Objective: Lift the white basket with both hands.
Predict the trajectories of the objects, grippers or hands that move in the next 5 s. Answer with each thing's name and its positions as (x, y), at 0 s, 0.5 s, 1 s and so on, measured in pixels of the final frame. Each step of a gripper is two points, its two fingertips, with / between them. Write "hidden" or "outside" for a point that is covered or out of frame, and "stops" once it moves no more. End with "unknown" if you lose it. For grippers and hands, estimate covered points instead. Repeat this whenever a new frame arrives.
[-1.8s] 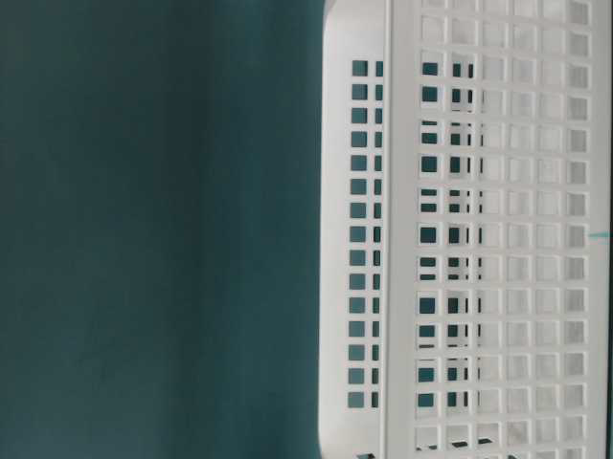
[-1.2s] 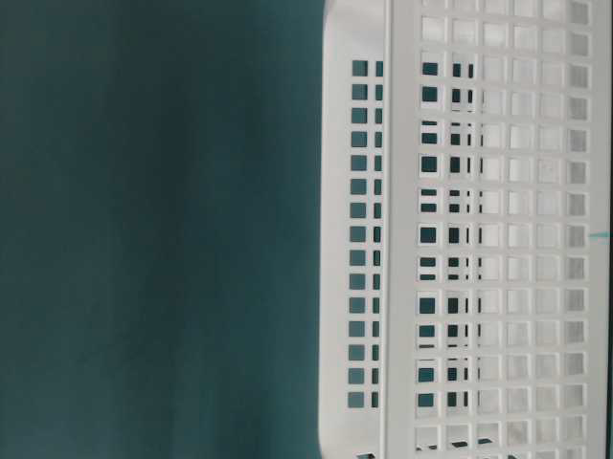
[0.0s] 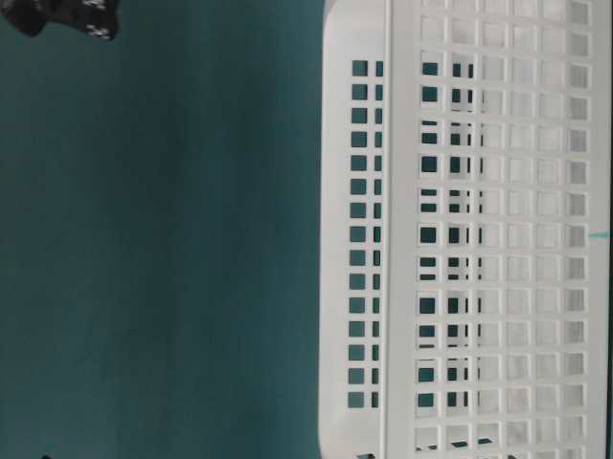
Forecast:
white plastic basket: (466, 232) (466, 232) (466, 232) (466, 232) (466, 232) (466, 231) (456, 229) (414, 225) (372, 220) (268, 215) (123, 210)
left gripper: outside outside outside (428, 412)/(424, 406) (444, 423)/(439, 418) (459, 434)/(454, 430) (462, 441)/(456, 438) (420, 436)/(414, 432) (377, 430)/(371, 427) outside outside
right gripper: outside outside outside (444, 40)/(443, 54) (453, 28)/(452, 38) (463, 15)/(461, 22) (462, 5)/(458, 9) (418, 4)/(412, 7) (374, 2)/(367, 5) outside outside

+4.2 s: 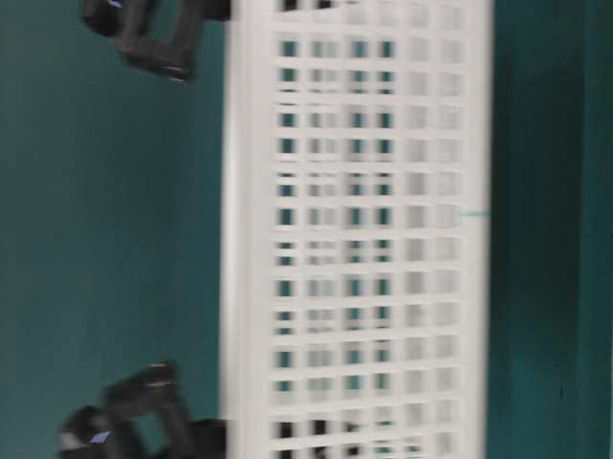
white plastic basket: (355, 218) (210, 213) (65, 208) hidden hidden hidden hidden hidden hidden (159, 231) (299, 230)
left gripper: (360, 427)/(354, 425) outside outside outside outside outside outside outside outside (180, 454)/(174, 450) (299, 451)/(292, 449)
right gripper: (356, 1)/(349, 4) outside outside outside outside outside outside outside outside (184, 11)/(179, 16) (305, 8)/(300, 12)

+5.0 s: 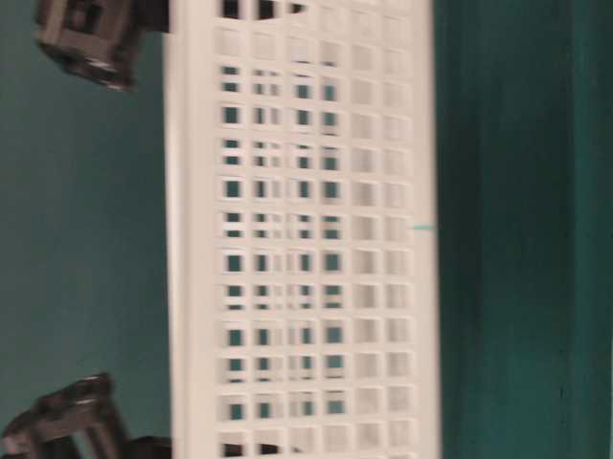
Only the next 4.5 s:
white plastic basket: (303, 229) (374, 233) (425, 234) (446, 234) (463, 234) (464, 232) (464, 231) (463, 233) (462, 241) (462, 241)
left gripper: (302, 451)/(295, 448) (397, 450)/(391, 448) (455, 449)/(449, 447) (462, 448)/(456, 446) (467, 446)/(462, 444) (467, 443)/(462, 441) (463, 432)/(458, 428) (444, 397)/(441, 381) (379, 423)/(374, 416) (282, 452)/(276, 448)
right gripper: (308, 8)/(303, 11) (383, 4)/(379, 14) (438, 2)/(430, 16) (465, 2)/(447, 16) (485, 6)/(460, 20) (478, 26)/(459, 38) (471, 47)/(458, 56) (463, 73)/(459, 78) (405, 56)/(403, 63) (324, 19)/(322, 28)

